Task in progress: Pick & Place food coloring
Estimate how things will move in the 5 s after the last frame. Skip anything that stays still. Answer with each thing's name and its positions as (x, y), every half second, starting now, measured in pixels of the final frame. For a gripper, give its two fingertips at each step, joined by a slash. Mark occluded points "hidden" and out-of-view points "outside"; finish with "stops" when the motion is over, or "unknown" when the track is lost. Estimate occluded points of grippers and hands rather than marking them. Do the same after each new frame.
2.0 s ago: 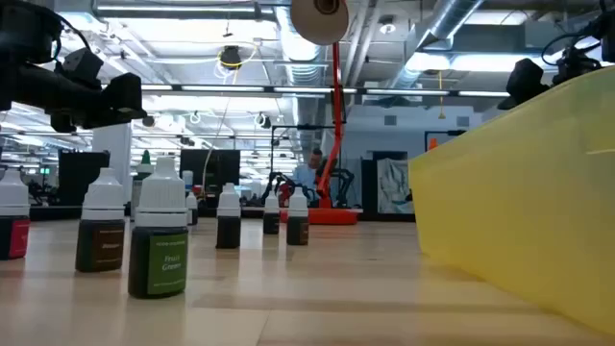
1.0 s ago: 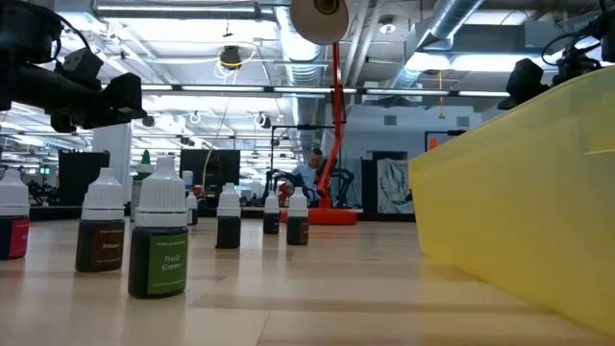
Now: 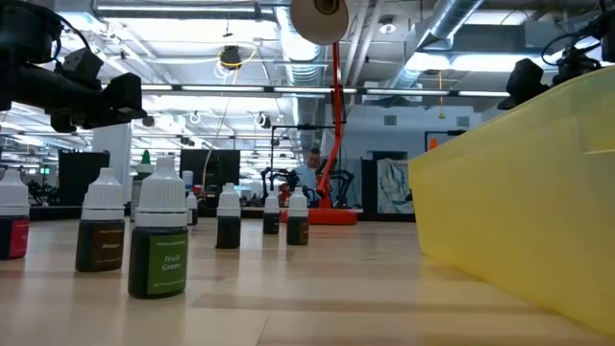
robot's right gripper: (498, 107)/(515, 119) (498, 107)/(515, 119) (498, 107)/(515, 119) (498, 107)/(515, 119) (498, 107)/(515, 119) (498, 107)/(515, 119) (498, 107)/(515, 119) (498, 107)/(515, 119) (499, 107)/(515, 119) (495, 93)/(509, 108) (485, 106)/(502, 119)

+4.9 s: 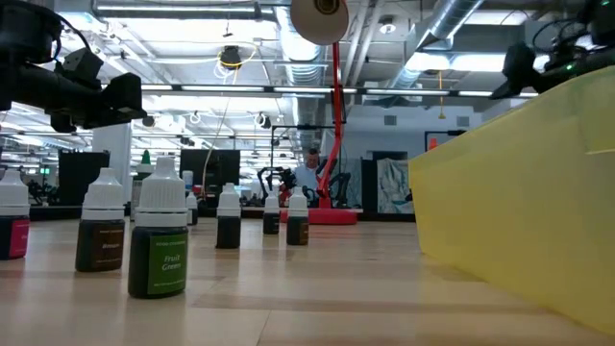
black-capped food coloring bottle: hidden hidden hidden hidden hidden hidden hidden hidden (519, 91) (575, 63) hidden
robot's right gripper: (488, 100)/(504, 113) (465, 117)/(483, 129) (445, 132)/(461, 140) (443, 160)/(460, 166) (460, 186)/(478, 189) (467, 180)/(477, 181) (469, 175)/(477, 176) (449, 118)/(456, 120) (506, 58)/(514, 64) outside outside

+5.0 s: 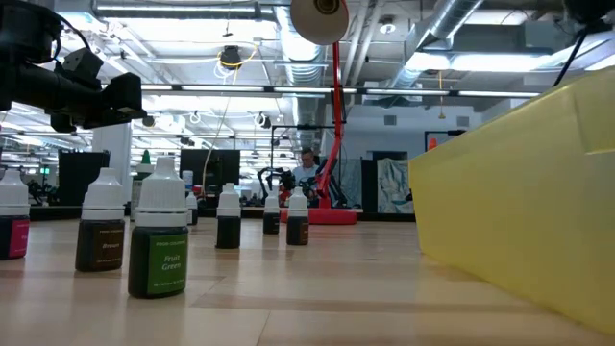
robot's right gripper: outside outside outside outside (613, 59)/outside (526, 101)/(550, 103) (524, 150)/(547, 155) (534, 162)/(555, 167) (540, 170)/(552, 172) (515, 101)/(523, 109) outside

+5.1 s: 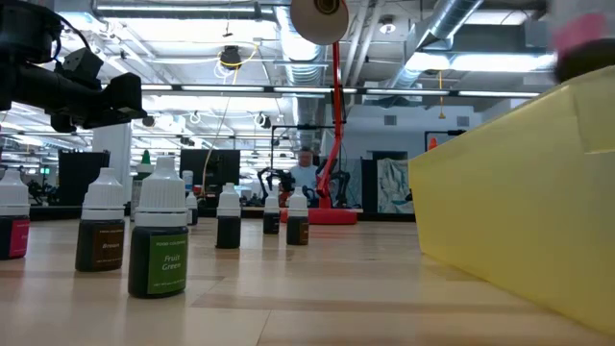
orange-capped food coloring bottle: (433, 189) (433, 189) (433, 189) (433, 189) (433, 189) (433, 189) (433, 189) (433, 189) hidden hidden (441, 145)
robot's right gripper: outside outside outside outside outside (458, 51)/(477, 64) (421, 119)/(441, 118) (423, 144)/(446, 149) (420, 167)/(443, 170) (427, 168)/(437, 170) (430, 114)/(439, 119)

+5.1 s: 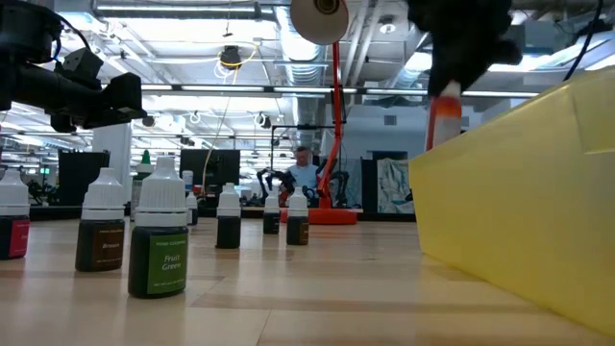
orange-capped food coloring bottle: (444, 129) (571, 56) hidden hidden hidden hidden hidden hidden hidden hidden hidden
robot's right gripper: (437, 94)/(446, 100) (556, 12)/(566, 29) outside outside outside outside outside/(602, 7) (433, 77)/(459, 85) (425, 124)/(447, 127) (421, 155)/(442, 159) (421, 172)/(443, 175)

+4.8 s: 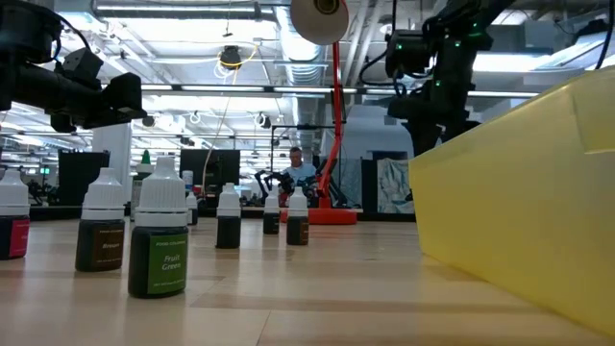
red-capped food coloring bottle: hidden hidden hidden (468, 119) (553, 59) hidden hidden hidden hidden hidden hidden
robot's right gripper: (420, 171)/(441, 175) (429, 173)/(450, 176) (439, 174)/(446, 175) (455, 117)/(463, 119) (547, 41)/(557, 47) outside outside outside outside (549, 46)/(579, 67) outside/(393, 29)

